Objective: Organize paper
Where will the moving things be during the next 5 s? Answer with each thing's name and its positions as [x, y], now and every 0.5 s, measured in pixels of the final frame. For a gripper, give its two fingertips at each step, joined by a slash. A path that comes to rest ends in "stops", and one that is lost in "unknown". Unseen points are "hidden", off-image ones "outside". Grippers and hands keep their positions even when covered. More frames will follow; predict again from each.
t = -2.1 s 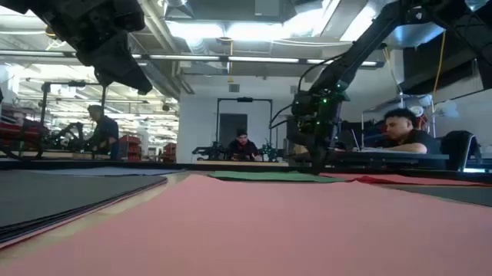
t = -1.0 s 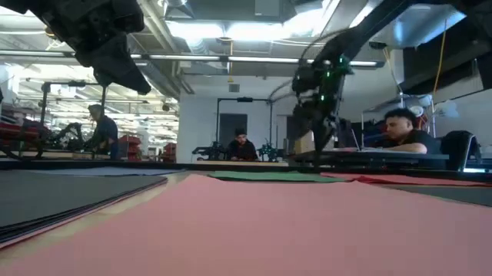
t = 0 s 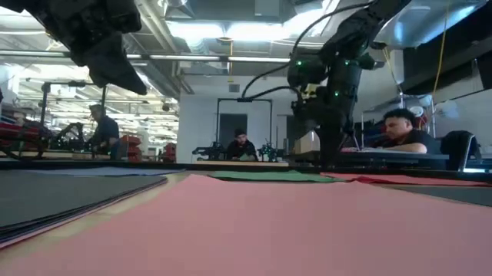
left gripper: [142, 95]/[147, 91] [140, 96]/[146, 92] [138, 97]/[146, 93] [137, 99]/[146, 94] [136, 100]/[146, 94] [136, 100]/[146, 94] [134, 100]/[144, 94] [130, 100]/[137, 96] [125, 100]/[131, 97] [126, 127]/[133, 124] [126, 153]/[136, 151]
right gripper: [322, 172]/[327, 172] [313, 172]/[321, 172] [304, 173]/[315, 173] [325, 177]/[333, 177] [350, 182]/[355, 181] [359, 183]/[363, 182] [357, 179]/[362, 179] [340, 168]/[345, 168] [324, 156]/[329, 156] [310, 149]/[317, 151] [296, 142]/[304, 146]

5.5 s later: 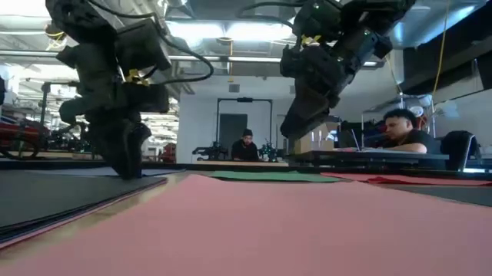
left gripper: [127, 179]/[139, 178] [131, 174]/[141, 172] [135, 168]/[144, 167] [119, 173]/[130, 172] [109, 179]/[120, 177] [108, 180]/[117, 178] [105, 179]/[112, 178] [122, 163]/[127, 162] [135, 153]/[140, 153] [127, 163]/[135, 162] [118, 169]/[131, 169]
right gripper: [283, 135]/[292, 141] [281, 134]/[292, 141] [278, 132]/[292, 140] [276, 131]/[292, 140] [275, 130]/[291, 140] [274, 130]/[291, 140] [274, 130]/[291, 140] [274, 130]/[291, 140] [268, 117]/[275, 127] [266, 114]/[271, 123] [266, 114]/[271, 123]

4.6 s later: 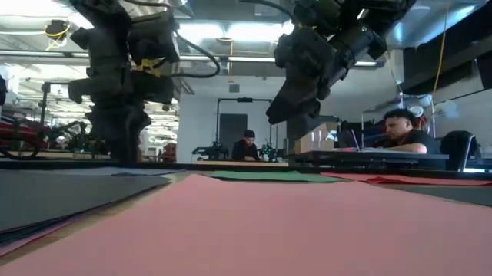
black paper sheet: [52, 194] [52, 194] [53, 191] [61, 180] [97, 172] [134, 165] [169, 167] [163, 168] [169, 164] [171, 162] [175, 164]
left gripper: [125, 166]/[134, 165] [117, 171]/[130, 171] [114, 179]/[125, 177] [124, 175]/[130, 174] [149, 155]/[155, 154] [173, 135]/[179, 134] [193, 120]/[198, 118] [193, 120]/[198, 118] [194, 120]/[199, 119] [197, 120]/[202, 118] [199, 119]/[204, 118]
right gripper: [266, 114]/[271, 123] [266, 114]/[271, 123] [266, 114]/[271, 123] [263, 114]/[268, 123] [250, 110]/[256, 119] [237, 106]/[244, 116] [223, 106]/[231, 117] [221, 101]/[229, 113] [238, 95]/[241, 103] [232, 97]/[238, 106] [228, 104]/[232, 111]

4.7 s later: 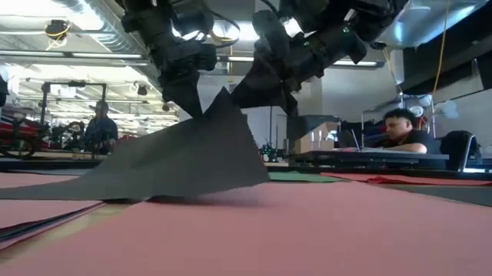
black paper sheet: [172, 162] [177, 165] [176, 164] [175, 163] [174, 162] [171, 159] [169, 157] [166, 154] [177, 153] [174, 153] [176, 161]
left gripper: [198, 120]/[203, 118] [200, 119]/[205, 117] [200, 116]/[205, 114] [199, 112]/[205, 110] [199, 109]/[204, 107] [200, 105]/[205, 103] [200, 101]/[206, 99] [201, 97]/[206, 95] [201, 94]/[206, 92] [202, 91]/[208, 89] [206, 89]/[211, 86]
right gripper: [230, 97]/[236, 107] [226, 108]/[230, 113] [227, 102]/[231, 107] [228, 95]/[231, 101] [228, 89]/[232, 95] [234, 92]/[238, 98] [239, 95]/[243, 100] [244, 97]/[248, 103] [238, 89]/[242, 94] [235, 89]/[239, 95] [244, 105]/[248, 110]

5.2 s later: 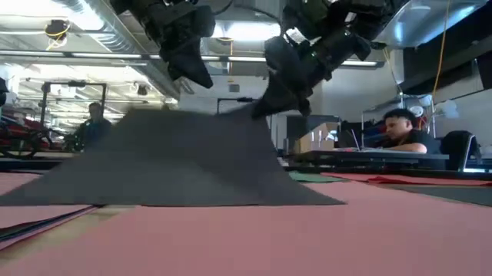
black paper sheet: [180, 165] [288, 181] [380, 173] [444, 170] [461, 173] [466, 175] [457, 192] stops
left gripper: [208, 88]/[213, 84] [208, 87]/[213, 84] [210, 90]/[215, 86] [211, 91]/[216, 87] [211, 91]/[217, 88] [211, 92]/[217, 88] [211, 92]/[217, 88] [207, 95]/[212, 91] [198, 102]/[204, 98] stops
right gripper: [251, 113]/[254, 119] [303, 125]/[308, 129] [395, 112]/[402, 113] [467, 107]/[472, 107] [490, 113]/[490, 113] [490, 117]/[490, 117] [490, 110]/[490, 110] [407, 97]/[423, 95] [372, 149]/[380, 149] [390, 189]/[397, 189] [382, 181]/[390, 182]

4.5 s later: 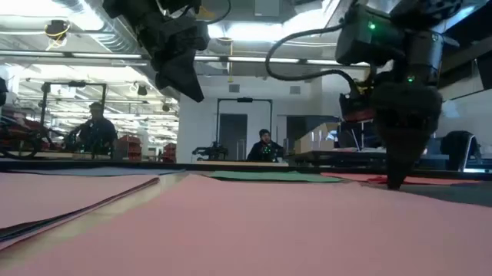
right gripper: [390, 189]/[397, 189] [382, 181]/[390, 182] [374, 173]/[383, 174] [372, 176]/[381, 177] [372, 181]/[381, 183] [373, 186]/[382, 188] [379, 187]/[387, 189] [383, 188]/[391, 189] [390, 178]/[398, 179] [447, 188]/[461, 190] [472, 195]/[482, 197]

